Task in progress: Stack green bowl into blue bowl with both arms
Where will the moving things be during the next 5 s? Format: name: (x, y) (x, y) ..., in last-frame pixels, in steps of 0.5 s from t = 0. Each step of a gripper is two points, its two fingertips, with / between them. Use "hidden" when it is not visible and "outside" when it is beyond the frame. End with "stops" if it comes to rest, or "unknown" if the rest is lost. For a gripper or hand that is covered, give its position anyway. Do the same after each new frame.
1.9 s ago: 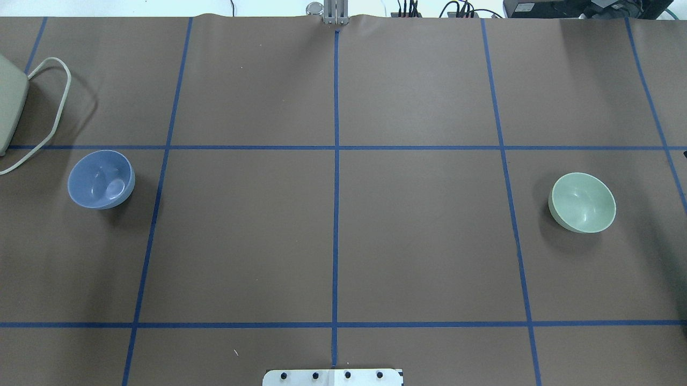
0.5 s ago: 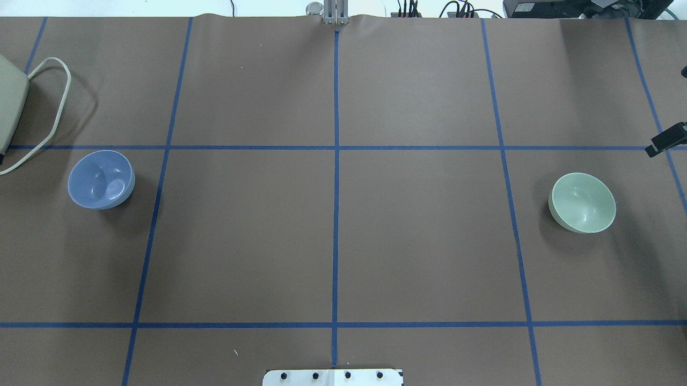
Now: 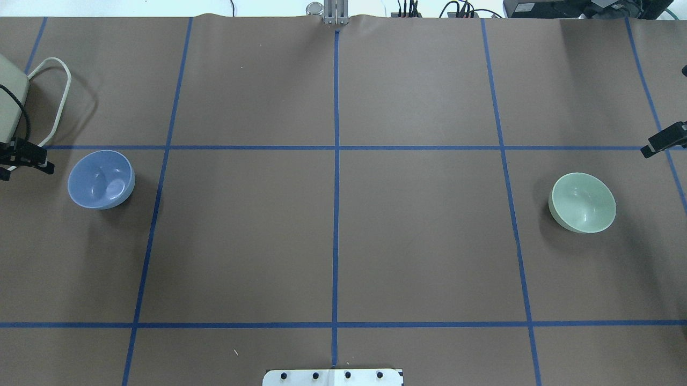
blue bowl: (101, 180) (101, 180) (101, 180) (102, 180) (107, 179) (110, 178) (141, 165) (202, 155) (252, 164) (291, 185) (317, 201)
robot's left gripper: (10, 176)/(50, 170) (29, 172)/(69, 168) (51, 177)/(87, 171) (63, 183)/(94, 178) (75, 187)/(93, 184) (83, 186)/(86, 186) (103, 172)/(105, 171) (177, 169)/(178, 168) (231, 176)/(232, 175) (261, 197)/(263, 196) (287, 215)/(288, 214)
robot's right gripper: (646, 154)/(681, 144) (633, 158)/(668, 151) (609, 175)/(643, 169) (602, 182)/(635, 177) (599, 185)/(632, 180) (598, 185)/(630, 180) (597, 185)/(630, 180) (597, 186)/(630, 181) (599, 192)/(631, 186) (606, 201)/(636, 193) (607, 202)/(636, 195)

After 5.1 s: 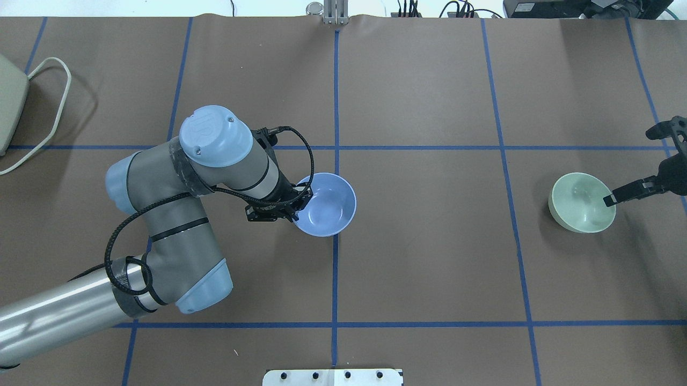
blue bowl: (324, 205) (331, 206) (335, 210) stops
robot's left gripper: (293, 217)/(294, 216) (304, 220)/(305, 219) (307, 223)/(308, 222) (307, 223)/(309, 223) (308, 223)/(309, 223) (300, 223)/(317, 217) (291, 223)/(326, 211) stops
robot's right gripper: (607, 202)/(636, 195) (602, 203)/(631, 197) (596, 205)/(620, 200) (594, 203)/(610, 200) (595, 201)/(602, 199) (593, 200)/(599, 199) (594, 199)/(599, 198) (596, 194)/(601, 193) (594, 191)/(609, 188) (593, 187)/(613, 182) (586, 192)/(606, 188)

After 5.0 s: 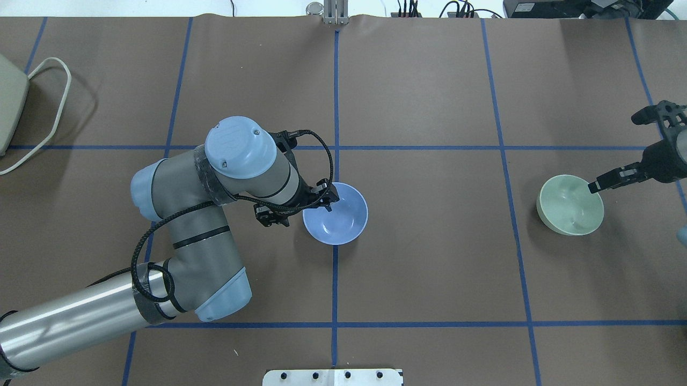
green bowl: (570, 205) (569, 205) (567, 207) (561, 204) (544, 193) (477, 179) (389, 183) (359, 194) (332, 203) stops
robot's left gripper: (289, 221)/(328, 208) (287, 222)/(326, 209) (287, 222)/(325, 208) (286, 222)/(324, 209) (268, 214)/(308, 204) (226, 201)/(266, 196) (162, 196)/(201, 199) (128, 199)/(164, 203) (121, 199)/(157, 202) stops
robot's right gripper: (586, 193)/(606, 188) (581, 201)/(597, 197) (587, 201)/(588, 201) (582, 199)/(583, 199) (551, 181)/(552, 181) (480, 172)/(482, 172) (410, 185)/(411, 185) (375, 189)/(377, 190) (365, 205)/(367, 205) (361, 207)/(363, 207) (360, 204)/(361, 204)

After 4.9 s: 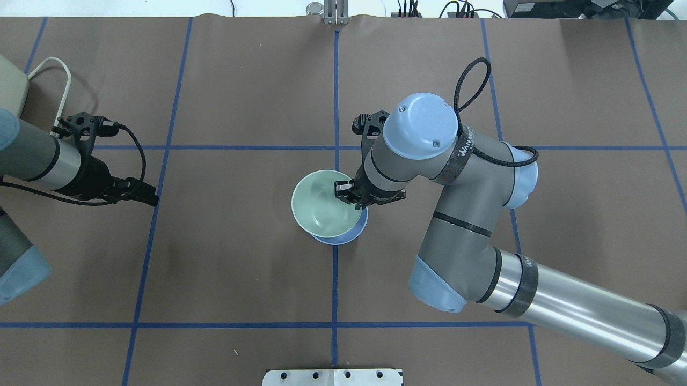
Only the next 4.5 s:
robot's left gripper: (120, 199)/(157, 202) (120, 199)/(157, 202) (121, 199)/(158, 202) (121, 198)/(158, 201) (113, 191)/(150, 192) (52, 167)/(88, 170) outside outside outside outside
robot's right gripper: (359, 204)/(360, 204) (363, 202)/(365, 202) (362, 202)/(366, 202) (351, 201)/(376, 201) (352, 176)/(392, 178) (424, 134)/(466, 137) (503, 112)/(545, 115) (549, 118)/(591, 123) (636, 147)/(680, 145) (681, 167)/outside

